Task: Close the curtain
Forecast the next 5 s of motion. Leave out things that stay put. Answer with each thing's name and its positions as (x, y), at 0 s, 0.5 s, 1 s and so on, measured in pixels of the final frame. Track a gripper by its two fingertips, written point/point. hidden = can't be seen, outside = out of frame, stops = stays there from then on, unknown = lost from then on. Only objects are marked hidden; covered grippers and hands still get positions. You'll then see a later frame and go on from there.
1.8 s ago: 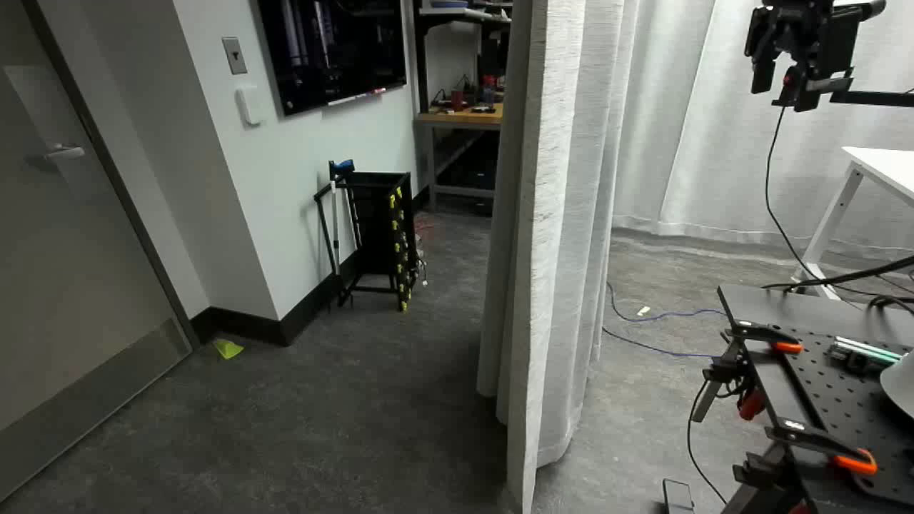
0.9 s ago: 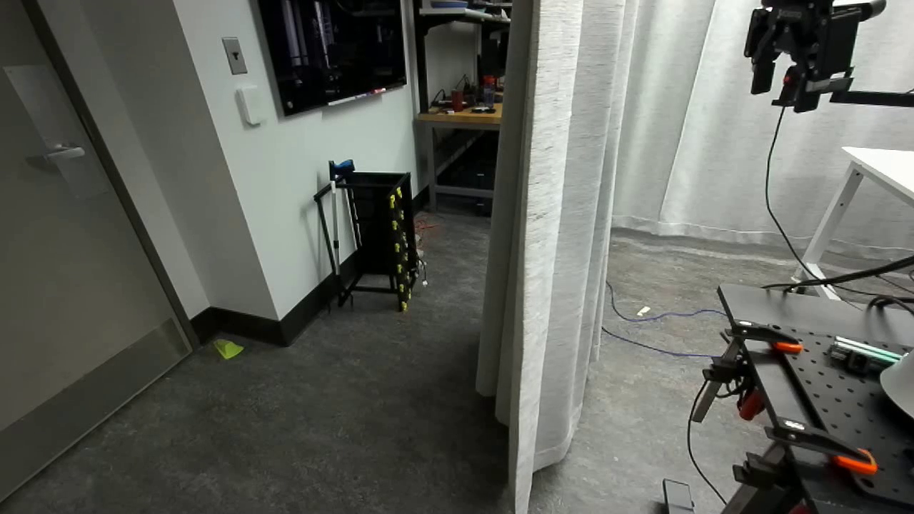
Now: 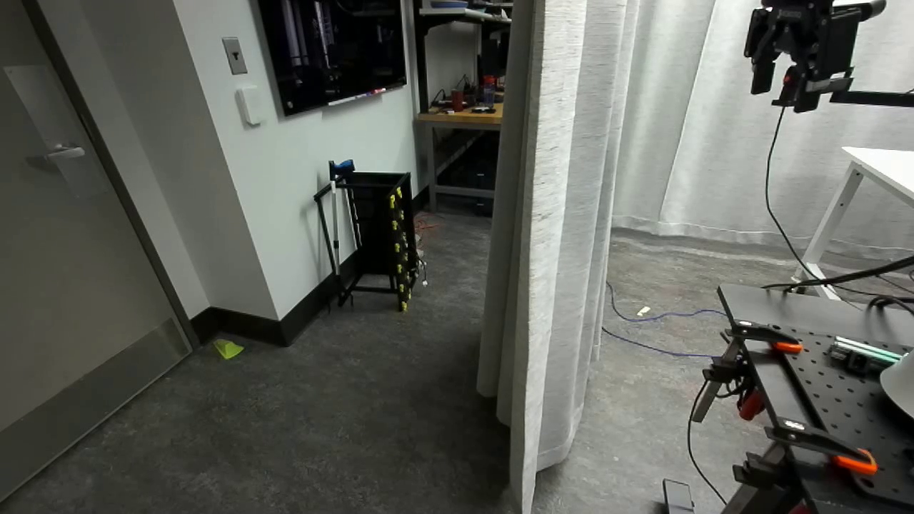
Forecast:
light grey curtain: (554, 221) (554, 221) (554, 221) (554, 221) (554, 221) (553, 223) (543, 227) (535, 231) (543, 227) (553, 223) (554, 221)
black robot gripper: (760, 93)/(804, 110) (758, 94)/(804, 111) (748, 82)/(795, 100) (740, 71)/(787, 90) outside outside outside outside outside outside outside

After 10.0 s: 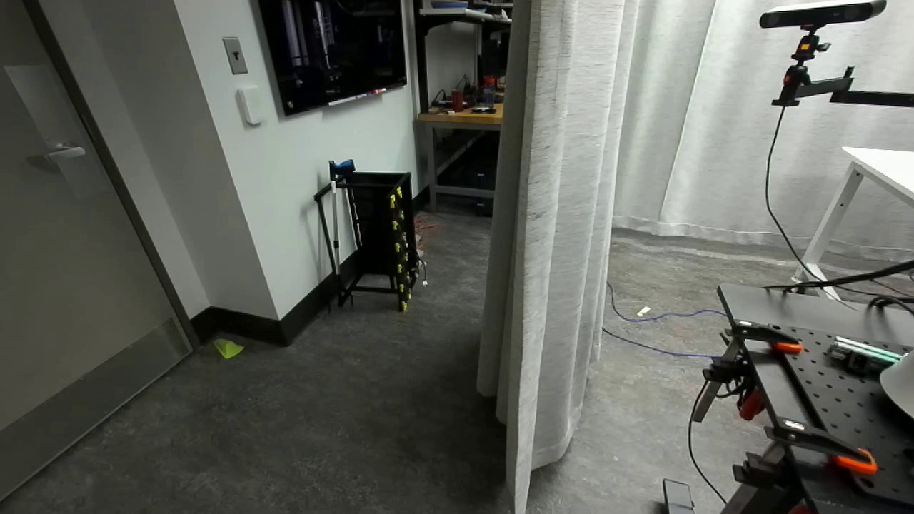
light grey curtain: (554, 221) (554, 221) (554, 221) (554, 221) (554, 221) (554, 221) (554, 221) (540, 229) (525, 235) (512, 222) (495, 221)

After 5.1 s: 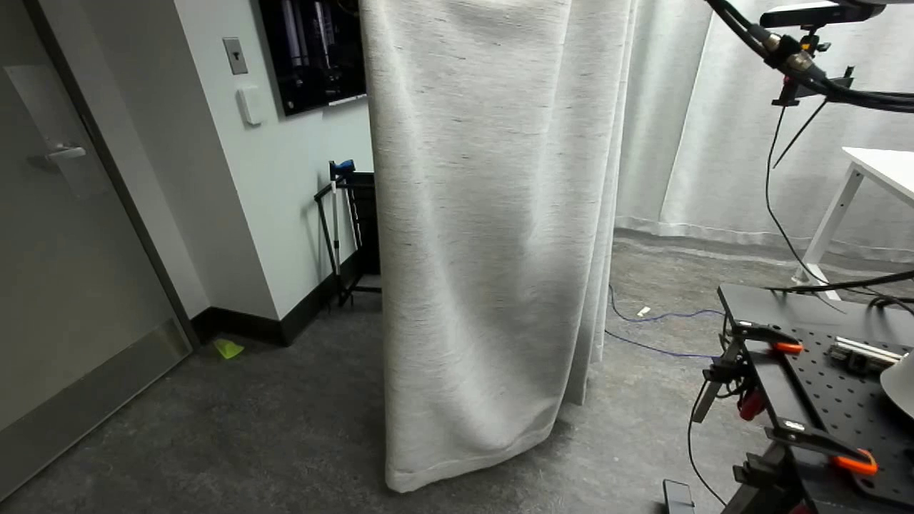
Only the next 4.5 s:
light grey curtain: (490, 221) (466, 229) (440, 229) (410, 227) (374, 226) (344, 226) (331, 228) (317, 230) stops

